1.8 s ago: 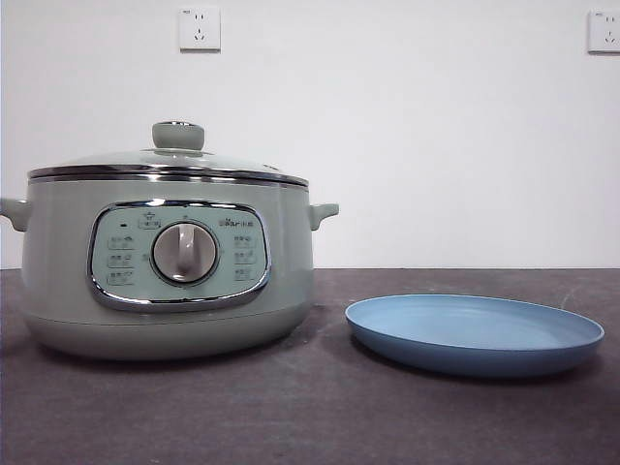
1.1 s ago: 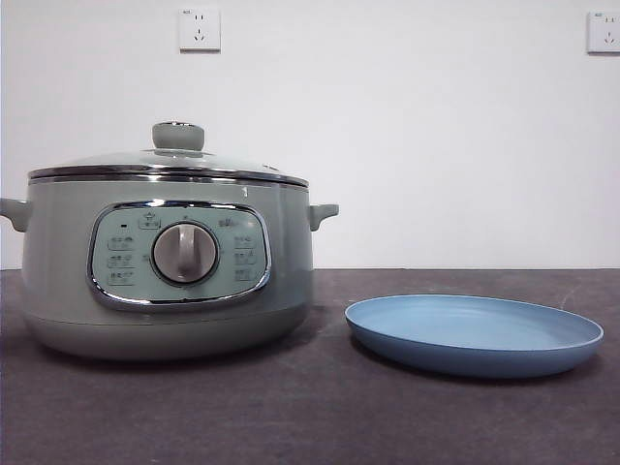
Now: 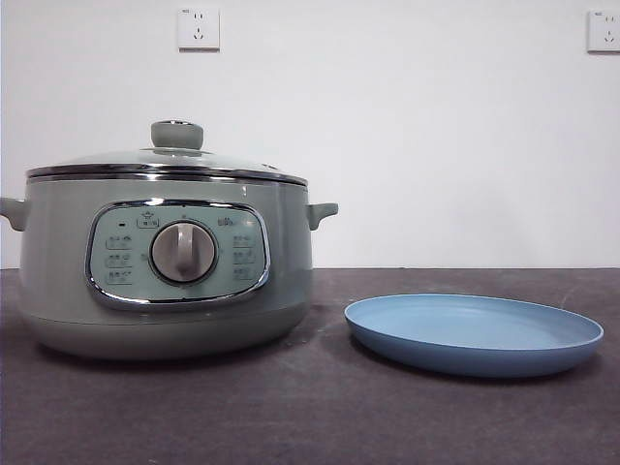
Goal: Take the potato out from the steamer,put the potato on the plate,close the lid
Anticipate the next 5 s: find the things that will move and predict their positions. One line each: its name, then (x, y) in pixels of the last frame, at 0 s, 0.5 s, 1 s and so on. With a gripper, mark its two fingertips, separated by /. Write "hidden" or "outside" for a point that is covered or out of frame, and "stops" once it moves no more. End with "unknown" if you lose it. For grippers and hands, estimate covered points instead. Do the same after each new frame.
glass lid with knob: (170, 161) (170, 161) (170, 161) (170, 161) (170, 161) (170, 161) (168, 140) (173, 66) (179, 0) hidden hidden
left gripper: outside outside (149, 76)/(209, 42) (158, 134)/(225, 116) (155, 150)/(221, 137) (160, 148)/(208, 145) (157, 116)/(205, 118) (155, 97)/(204, 101) outside outside outside

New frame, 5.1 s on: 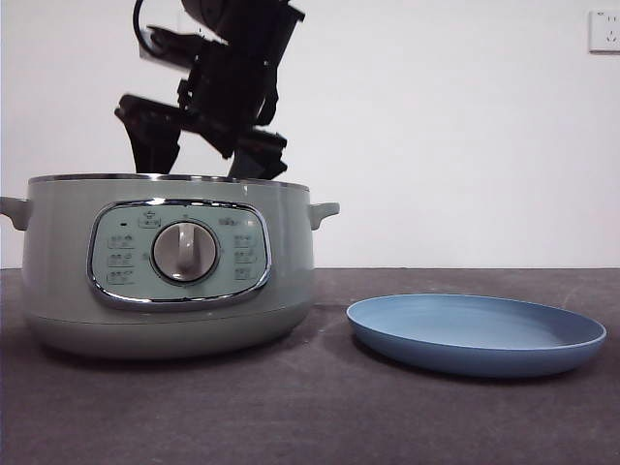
glass lid with knob: hidden hidden hidden hidden hidden hidden hidden hidden (177, 131) (175, 160) (170, 161)
brown potato: hidden hidden hidden (468, 83) (475, 305) (475, 310) stops
left gripper: outside outside outside outside outside outside outside outside (170, 105)/(217, 107) (168, 144)/(212, 144) (162, 101)/(211, 91)
right gripper: (147, 210)/(219, 213) (159, 240)/(213, 237) outside (442, 78)/(500, 56) (447, 299)/(502, 284) (440, 297)/(508, 289) (426, 119)/(512, 133) outside outside outside outside

